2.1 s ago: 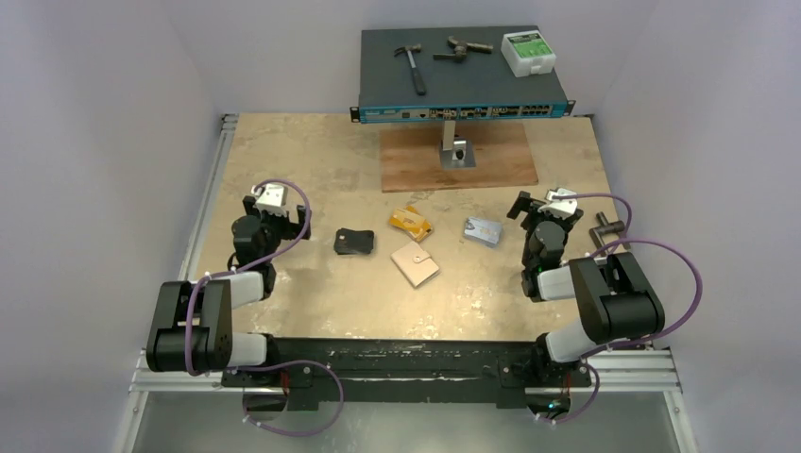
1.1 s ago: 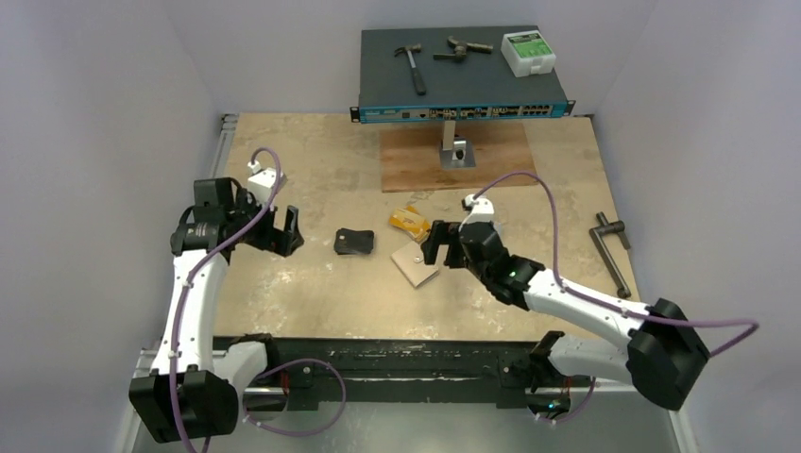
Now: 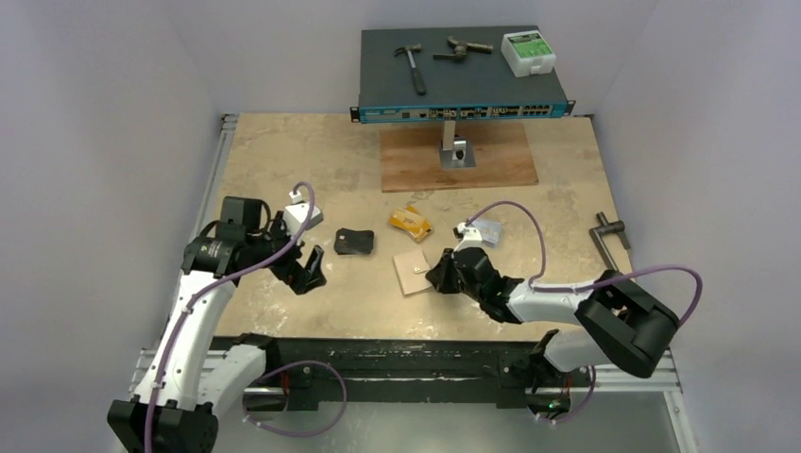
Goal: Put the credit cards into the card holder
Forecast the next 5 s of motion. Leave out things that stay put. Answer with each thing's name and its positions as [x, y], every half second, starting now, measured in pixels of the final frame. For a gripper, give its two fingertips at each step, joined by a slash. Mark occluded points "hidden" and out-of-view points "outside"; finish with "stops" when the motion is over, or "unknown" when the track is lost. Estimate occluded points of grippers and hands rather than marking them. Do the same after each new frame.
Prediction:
beige card holder: [413, 272] [411, 277] [400, 262] [390, 243] [383, 236] [374, 239] [369, 245] [368, 251] [369, 253] [364, 273] [362, 274]
robot's left gripper: [302, 255]/[326, 280] [346, 253]/[367, 272] [361, 262]/[377, 277] [366, 254]/[378, 267] [367, 235]/[378, 244] [368, 225]/[370, 227] [366, 232]/[367, 234] [365, 236]/[366, 238] [364, 236]/[366, 245] [365, 245]/[364, 253] [360, 258]/[359, 269]
robot's right gripper: [427, 275]/[428, 275] [421, 276]/[422, 275] [410, 266]/[411, 265] [406, 249]/[406, 249] [399, 239]/[400, 238] [389, 248]/[390, 247] [394, 257]/[402, 247] [368, 264]/[376, 242] [373, 256]/[373, 253] [370, 279]/[370, 277] [364, 274]/[364, 271]

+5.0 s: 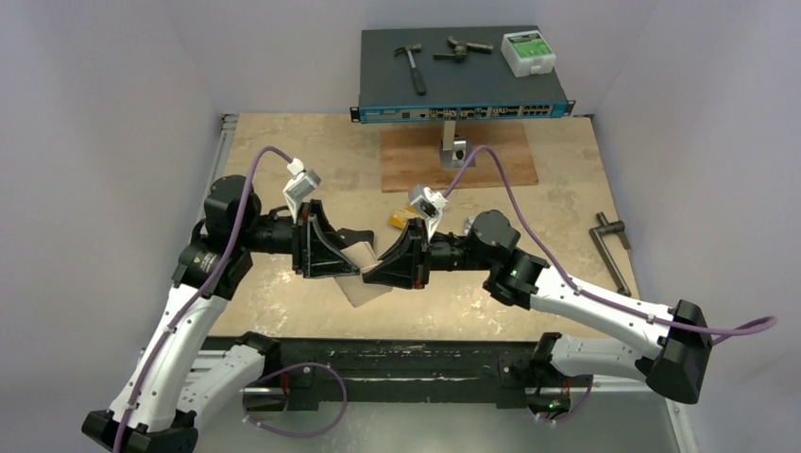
beige card holder: [362, 274] [358, 259] [354, 257] [350, 256] [346, 254] [344, 251] [344, 249] [358, 264] [373, 286] [367, 288] [366, 288]
robot's left gripper: [360, 259]/[359, 268] [354, 245]/[355, 246] [341, 230]/[343, 229] [342, 233]/[344, 233] [343, 236]/[345, 236] [341, 236]/[344, 235] [343, 236]/[345, 236] [345, 240]/[348, 240] [351, 248]/[374, 254] [335, 254]/[356, 270] [328, 248]/[342, 275]
robot's right gripper: [365, 275]/[365, 272] [368, 259]/[380, 238] [351, 256]/[376, 238] [347, 249]/[367, 238] [344, 248]/[365, 235] [348, 242]/[354, 239] [358, 237]/[360, 236] [378, 228]/[380, 227] [390, 245]/[392, 245] [391, 286]/[405, 279] [384, 278]/[402, 273]

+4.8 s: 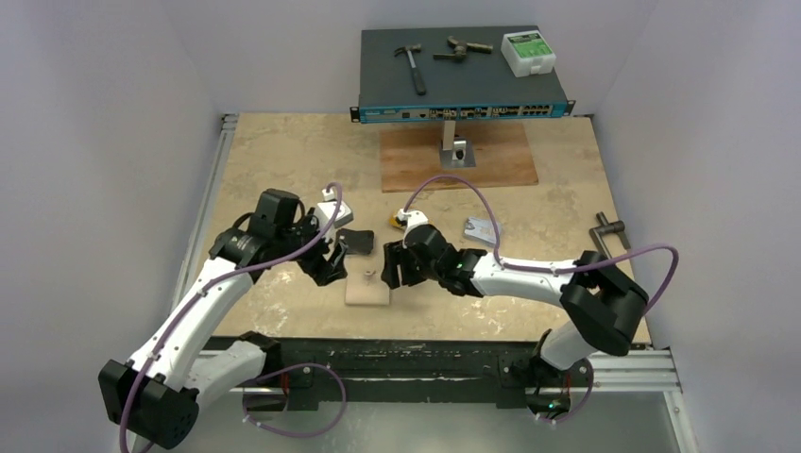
beige card holder: [367, 288] [366, 289] [363, 290] [353, 296] [334, 304] [320, 305] [323, 305] [319, 305] [330, 300] [379, 267] hidden
robot's left gripper: [330, 251]/[347, 274] [324, 249]/[338, 276] [317, 257]/[328, 283] [321, 262]/[329, 287] [325, 262]/[333, 286] [325, 265]/[334, 288] [294, 260]/[298, 293] [301, 265]/[302, 295] [309, 266]/[311, 295] [309, 221]/[323, 252] [319, 235]/[333, 264]
robot's right gripper: [382, 277]/[402, 270] [379, 283]/[391, 280] [378, 282]/[385, 281] [371, 285]/[373, 284] [347, 305]/[353, 300] [340, 301]/[344, 299] [348, 299]/[351, 298] [332, 301]/[339, 296] [330, 301]/[332, 300] [383, 260]/[385, 259] [417, 282]/[419, 281]

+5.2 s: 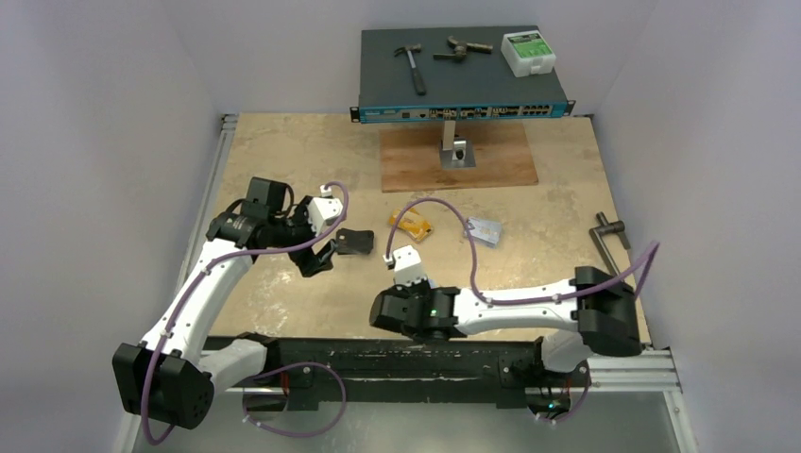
robot's left gripper: [319, 237]/[333, 266] [317, 235]/[332, 264] [314, 232]/[331, 257] [315, 227]/[333, 250] [318, 219]/[336, 242] [321, 209]/[336, 234] [320, 211]/[337, 238] stops
robot's right gripper: [414, 293]/[416, 293] [380, 313]/[390, 304] [370, 325]/[390, 310] [369, 304]/[393, 290] [371, 251]/[396, 246] [359, 248]/[384, 247] [359, 237]/[379, 237] [366, 239]/[382, 240] [373, 245]/[383, 247] [373, 243]/[376, 244] [374, 242]/[376, 242]

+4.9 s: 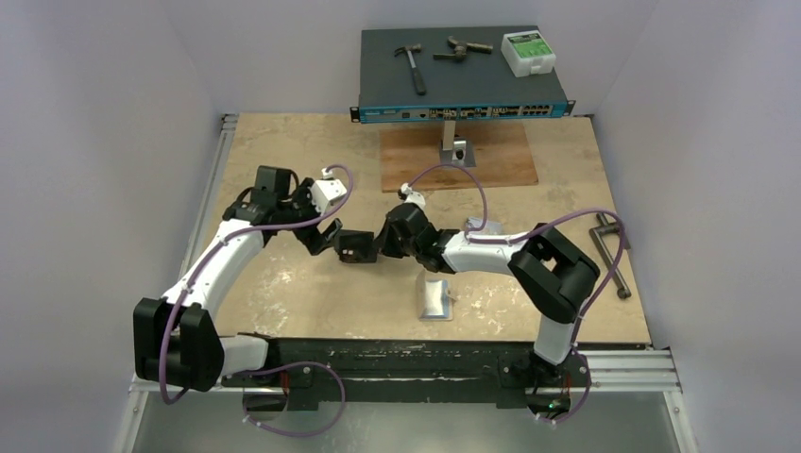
black credit card: [358, 247] [356, 247] [352, 250] [348, 252] [346, 250] [347, 240] [351, 216] [376, 224] [413, 240] [443, 277] [452, 298]
black credit card: [358, 250] [357, 253] [356, 268] [355, 278] stops
robot's left gripper: [318, 215]/[336, 243] [330, 217]/[342, 247] [332, 230]/[336, 264] [336, 238]/[338, 264] [337, 259]/[337, 260] [343, 242]/[343, 244] [348, 225]/[348, 226] [349, 221]/[349, 223] [355, 260]/[369, 275] [372, 277]/[396, 298] [388, 275]/[414, 295]
robot's right gripper: [374, 243]/[376, 244] [361, 237]/[362, 237] [355, 235]/[356, 234] [347, 251]/[347, 249] [340, 243]/[341, 241] [371, 229]/[384, 210] [363, 225]/[370, 213] [351, 219]/[351, 217] [404, 227]/[405, 227] [458, 291]/[460, 292] [450, 299]/[452, 300]

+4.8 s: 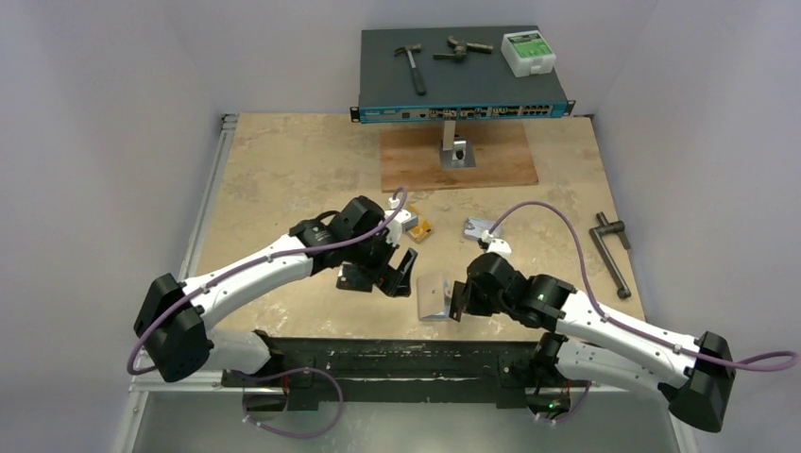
beige card holder: [434, 298] [433, 298] [428, 298] [421, 298] [414, 298] stops
black credit card: [458, 300] [444, 297] [429, 298] [424, 298] [426, 298] [429, 298] stops
robot's right gripper: [458, 302]/[459, 302] [441, 296]/[443, 297] [424, 298]/[425, 298] [413, 296]/[414, 296] [410, 297]/[412, 297] [436, 299]/[438, 299] [440, 301]/[441, 301] [442, 301]/[443, 301] [438, 300]/[439, 300] stops

